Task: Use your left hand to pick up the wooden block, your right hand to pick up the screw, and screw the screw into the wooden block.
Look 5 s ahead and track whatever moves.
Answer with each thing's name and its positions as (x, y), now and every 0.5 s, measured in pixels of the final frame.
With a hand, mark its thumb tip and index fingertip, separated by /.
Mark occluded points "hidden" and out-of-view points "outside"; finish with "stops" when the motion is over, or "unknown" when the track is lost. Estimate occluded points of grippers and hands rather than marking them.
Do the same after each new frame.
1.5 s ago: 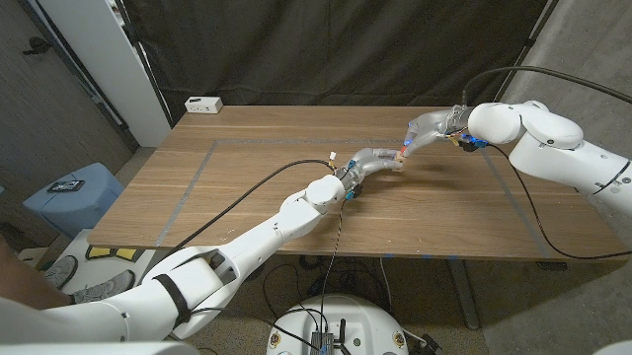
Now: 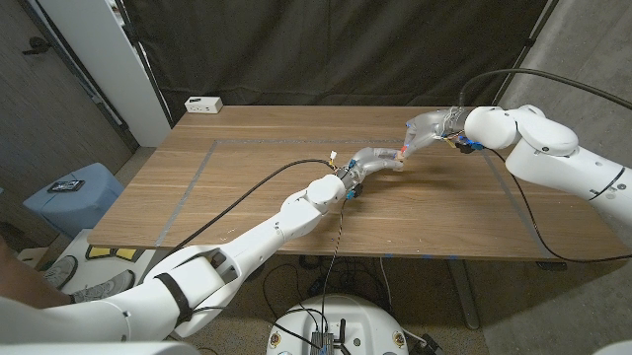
right hand: (406, 145)/(404, 155) (405, 146)/(403, 155) (405, 147)/(403, 156) (404, 148)/(403, 155) (403, 148)/(403, 155) (400, 152)/(405, 156) (396, 152)/(408, 154) (395, 149)/(410, 152) (394, 147)/(411, 151) (396, 143)/(412, 148) (400, 138)/(415, 143)

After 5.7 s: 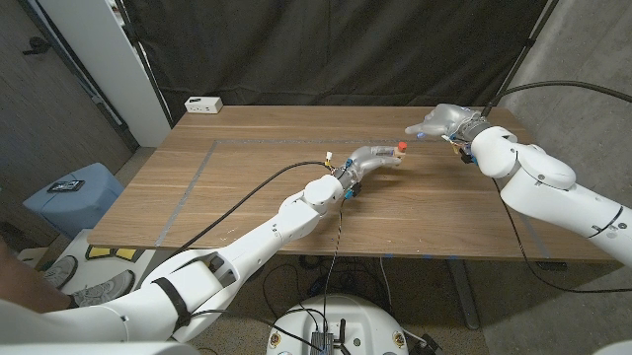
right hand: (406, 130)/(419, 136) (409, 126)/(419, 132) (413, 123)/(423, 128) (416, 121)/(424, 127) (419, 119)/(423, 127) (422, 118)/(423, 128) (427, 118)/(422, 129) (430, 119)/(420, 129) (427, 119)/(415, 130) (424, 120)/(410, 130) (420, 122)/(405, 132)

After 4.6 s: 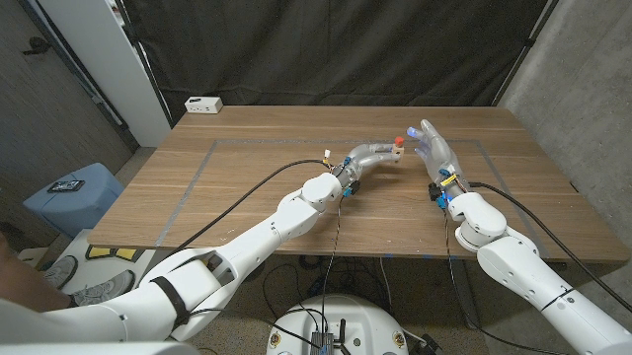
right hand: (424, 120)/(409, 130) (419, 122)/(404, 132) (416, 123)/(400, 134) (415, 125)/(399, 135) (415, 126)/(399, 136) (415, 128)/(400, 136) (415, 129)/(400, 137) (415, 130)/(400, 139) (413, 133)/(398, 141) stops

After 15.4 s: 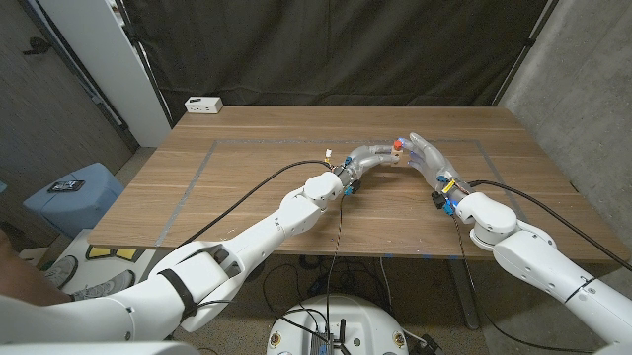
right hand: (412, 133)/(400, 140) (413, 135)/(401, 142) (414, 136)/(401, 143) (413, 137)/(399, 146) (411, 138)/(395, 148) (409, 139)/(392, 150) (412, 139)/(393, 150) (417, 137)/(397, 149) (419, 136)/(401, 146) (421, 134)/(405, 143) (422, 132)/(406, 140)

